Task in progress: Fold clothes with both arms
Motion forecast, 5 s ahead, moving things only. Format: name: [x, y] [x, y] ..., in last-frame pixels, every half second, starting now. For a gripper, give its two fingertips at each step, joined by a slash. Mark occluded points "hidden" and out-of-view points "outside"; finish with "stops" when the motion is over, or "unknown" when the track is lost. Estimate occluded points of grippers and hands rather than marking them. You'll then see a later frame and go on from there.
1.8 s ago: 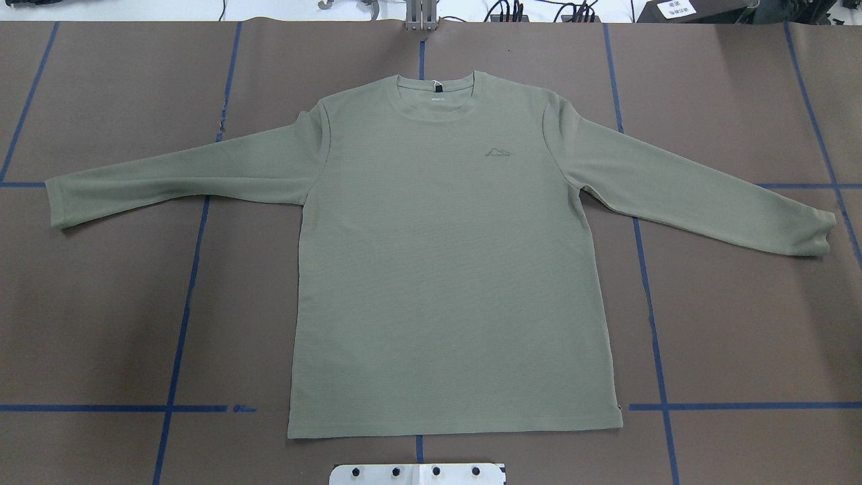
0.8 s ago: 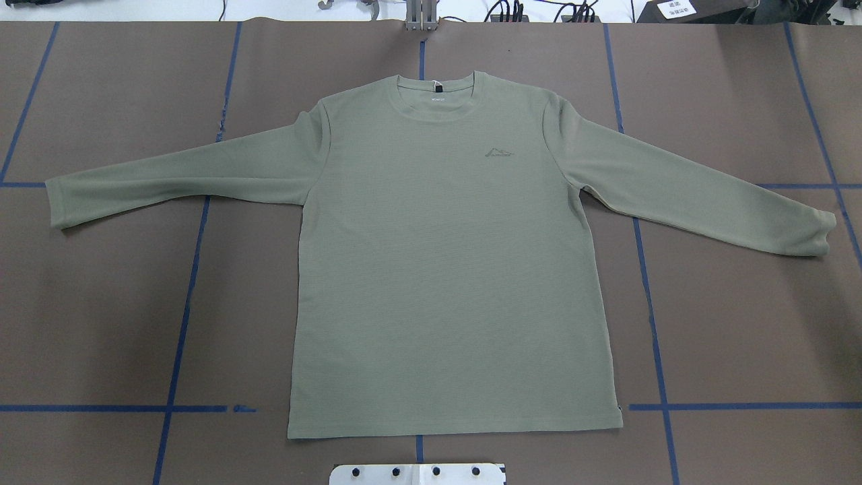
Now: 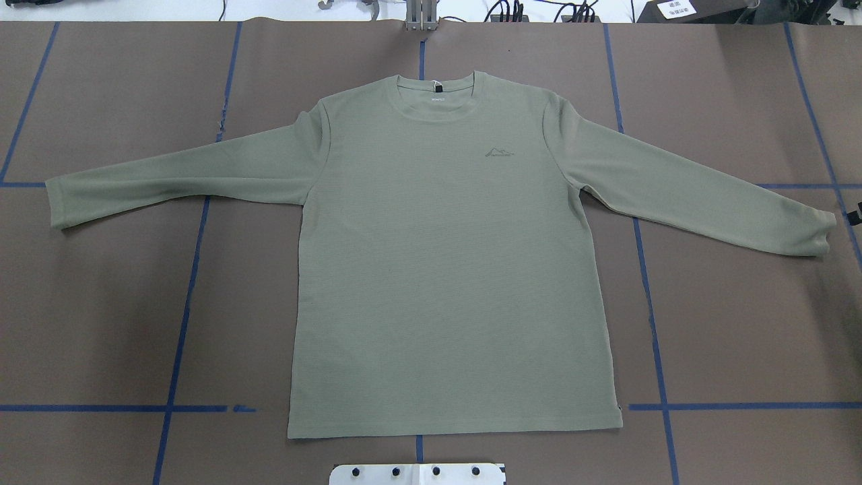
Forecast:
robot's right gripper: [857, 219]/outside [815, 229]/[859, 223] [810, 227]/[853, 222] [812, 229]/[839, 226] [821, 228]/[825, 228] [812, 229]/[835, 226] [805, 232]/[848, 226] [804, 237]/[845, 232] [809, 237]/[826, 235] [806, 227]/[808, 227] [760, 182]/[761, 182]

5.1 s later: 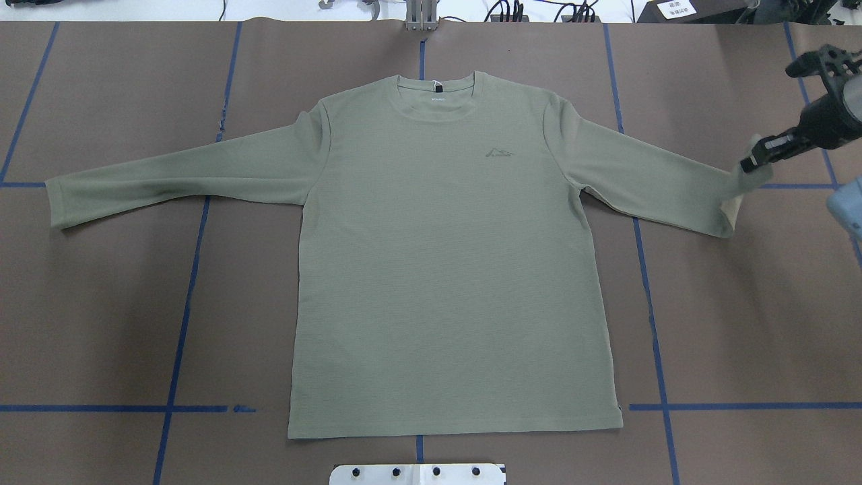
green long-sleeve shirt: [439, 253] [429, 256] [420, 259] stops
robot's left gripper: outside outside outside outside outside outside outside outside outside outside/[16, 184] [12, 211]/[61, 207]
robot's right gripper: [745, 168]/[746, 168] [599, 105]/[601, 104] [446, 106]/[449, 106] [372, 167]/[375, 167] [351, 193]/[353, 193] [344, 198]/[346, 198] [280, 220]/[303, 215] [263, 225]/[320, 213] [369, 191]/[426, 186] [528, 183]/[585, 185] [615, 184]/[674, 182]

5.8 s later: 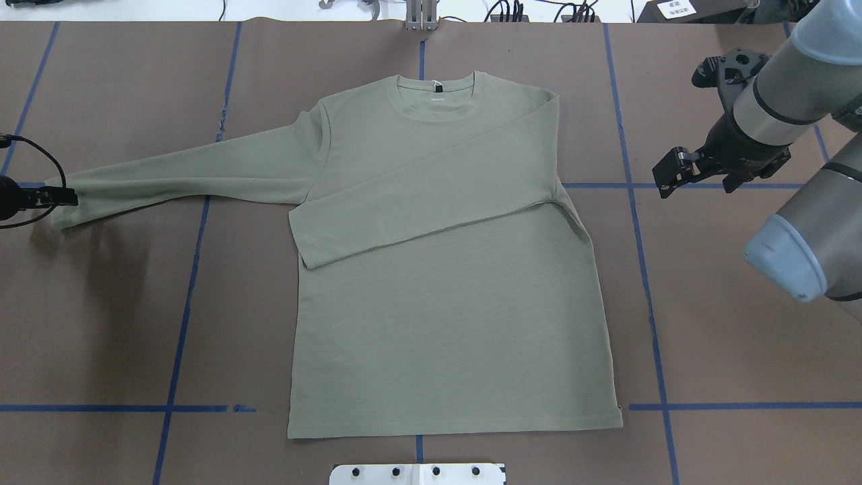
robot's left gripper: [26, 204]/[75, 200] [26, 204]/[74, 201] [32, 204]/[73, 201] [41, 204]/[68, 202] [45, 203]/[67, 201] [58, 200]/[58, 200] [57, 208]/[58, 208] [38, 212]/[70, 210] [26, 215]/[74, 212] stops

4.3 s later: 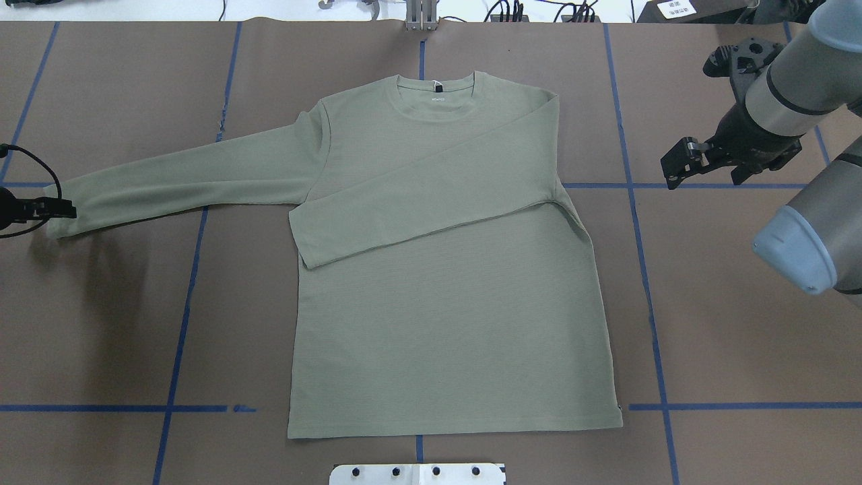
green long-sleeve shirt: [418, 259] [418, 259] [417, 259] [416, 259] [416, 259] [423, 259] [433, 260] [443, 265] stops
robot's left gripper: [26, 217]/[73, 213] [29, 217]/[72, 214] [33, 218]/[72, 215] [50, 216]/[65, 215] [64, 208]/[66, 208] [109, 168]/[110, 168] [206, 92]/[208, 92] [378, 63]/[380, 62] [494, 143]/[495, 143] [520, 201]/[522, 201] [544, 233]/[551, 229]
robot's right gripper: [671, 185]/[731, 180] [671, 185]/[731, 180] [672, 182]/[733, 178] [673, 182]/[733, 178] [674, 182]/[734, 178] [685, 185]/[745, 182] [724, 212]/[786, 210] [745, 221]/[807, 219] [751, 218]/[814, 217] stops

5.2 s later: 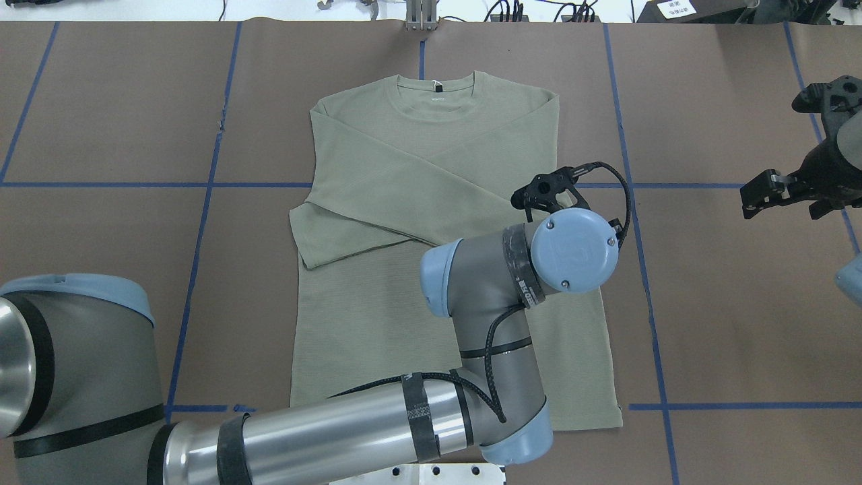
robot's left gripper: [557, 254]/[584, 242] [526, 256]/[578, 239] [443, 236]/[496, 225] [312, 217]/[366, 219] [224, 222]/[281, 230] stops
robot's right gripper: [748, 214]/[811, 214] [741, 207]/[803, 207] [699, 218]/[758, 222] [616, 290]/[674, 299] [566, 369]/[623, 377] [570, 382]/[625, 390] [580, 389]/[634, 397] [579, 400]/[633, 409] [586, 403]/[630, 411] [594, 407]/[621, 412] [605, 410]/[607, 410]

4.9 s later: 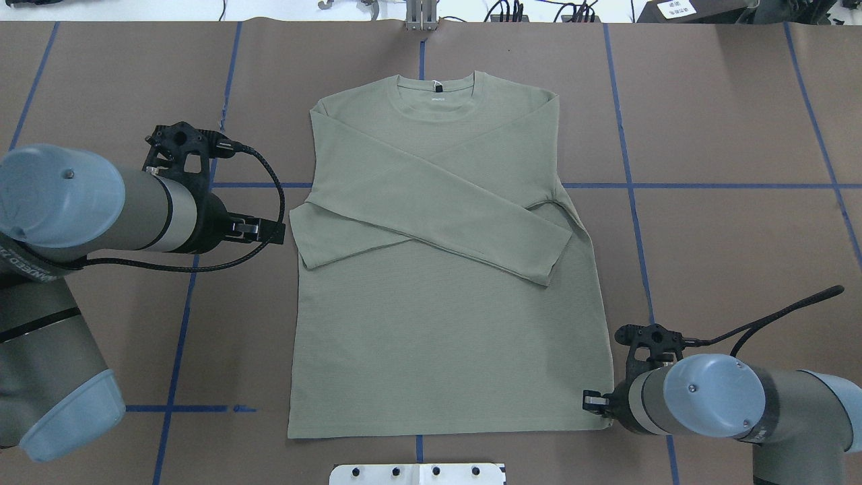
green long-sleeve shirt: [447, 267] [447, 267] [447, 267] [447, 267] [447, 267] [447, 267] [447, 267] [447, 267] [446, 265] [447, 276] [446, 327]
robot's left gripper: [220, 226]/[277, 235] [232, 256]/[288, 255] [278, 378]/[333, 369] [282, 420]/[337, 409] [284, 424]/[333, 414] [276, 427]/[322, 418] [284, 428]/[314, 422] [300, 427]/[303, 426] [304, 426]/[306, 425] [286, 442]/[288, 442] outside
robot's right gripper: [606, 410]/[608, 410] [597, 407]/[598, 407] [593, 398]/[595, 399] [591, 390]/[593, 390] [590, 388]/[592, 389] [590, 387]/[592, 388] [591, 387]/[592, 387] [593, 385]/[595, 385] [601, 380]/[603, 381] [626, 399]/[628, 400] [651, 461]/[653, 462]

